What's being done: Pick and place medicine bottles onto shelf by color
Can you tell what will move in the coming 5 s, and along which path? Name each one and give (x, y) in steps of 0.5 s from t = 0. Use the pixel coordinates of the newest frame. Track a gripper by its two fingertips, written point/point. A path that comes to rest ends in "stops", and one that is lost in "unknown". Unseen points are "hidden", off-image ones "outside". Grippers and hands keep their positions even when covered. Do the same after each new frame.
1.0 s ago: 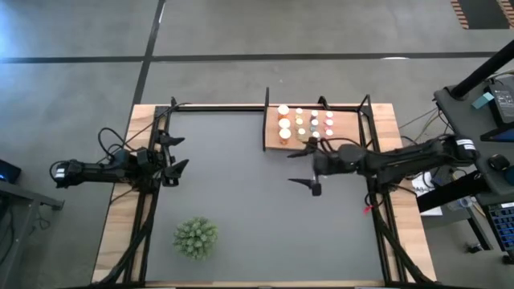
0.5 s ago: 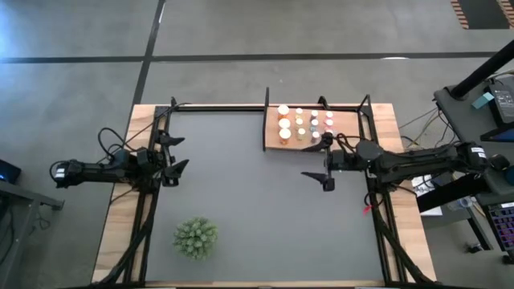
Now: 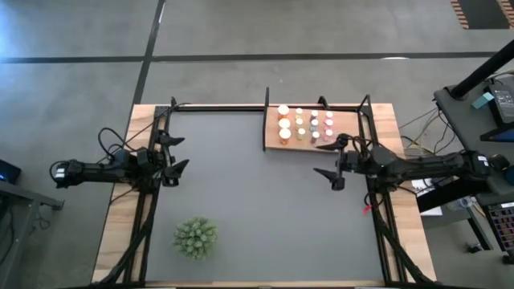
robot's left gripper: (186, 139)/(190, 158) (186, 139)/(190, 158) (186, 139)/(190, 158) (186, 139)/(190, 158) (186, 139)/(190, 158) (184, 133)/(190, 151) (192, 136)/(200, 152) (195, 139)/(203, 155) stops
robot's right gripper: (316, 166)/(318, 146) (324, 163)/(327, 143) (324, 161)/(329, 142) (329, 160)/(333, 141) stops

